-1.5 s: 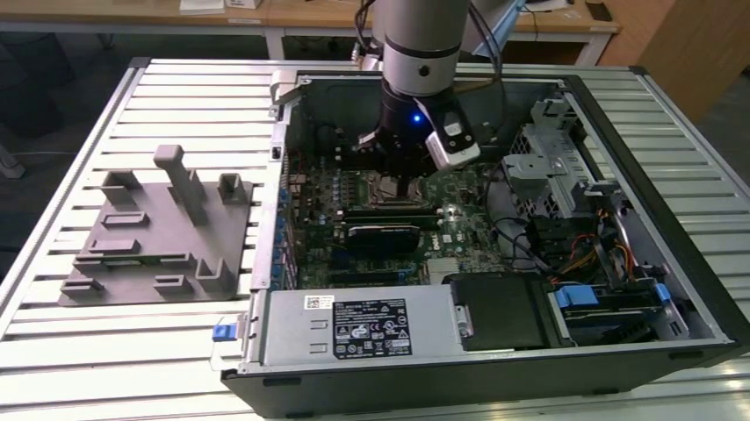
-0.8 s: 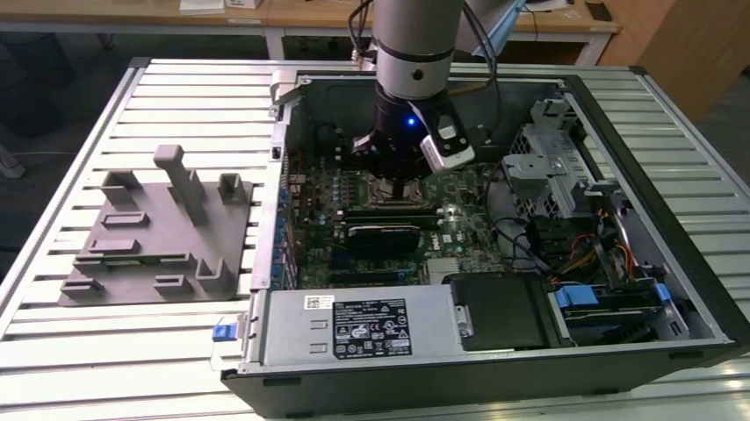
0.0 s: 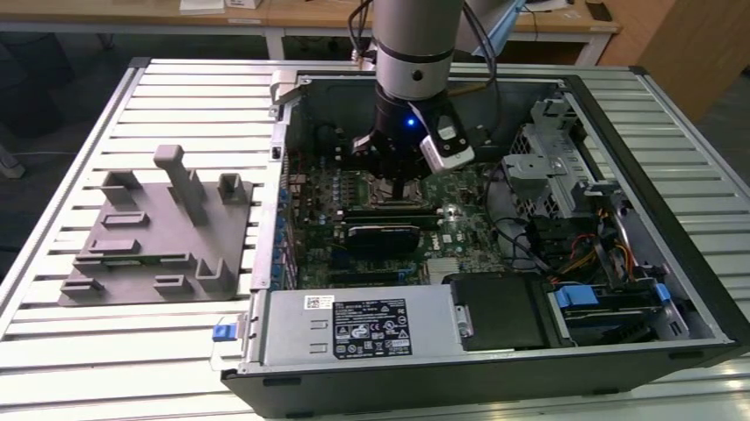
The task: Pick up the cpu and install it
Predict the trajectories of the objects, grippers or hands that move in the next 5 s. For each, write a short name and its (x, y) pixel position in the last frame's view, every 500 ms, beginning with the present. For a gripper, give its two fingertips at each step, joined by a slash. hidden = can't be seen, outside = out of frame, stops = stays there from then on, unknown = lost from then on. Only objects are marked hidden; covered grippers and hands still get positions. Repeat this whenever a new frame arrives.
gripper: (397, 195)/(397, 195) (396, 196)/(396, 196) (390, 198)/(390, 198) (384, 199)/(384, 199) (382, 201)/(381, 201) (379, 203)/(379, 203) (376, 203)/(375, 203) (374, 203)/(374, 203) (372, 205)/(372, 205) stops

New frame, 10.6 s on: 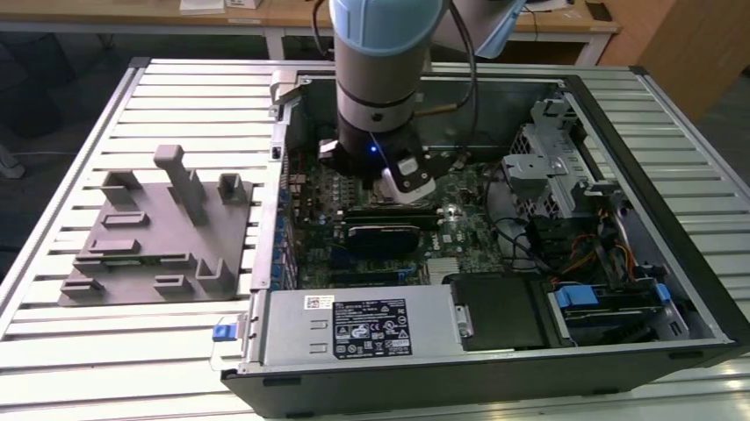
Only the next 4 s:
gripper: (368, 184)/(368, 184) (369, 187)/(369, 187) (374, 189)/(374, 189) (381, 187)/(380, 187) (385, 184)/(384, 184) (390, 182)/(390, 182) (398, 181)/(397, 181) (402, 177)/(401, 177) (402, 177)/(402, 177)

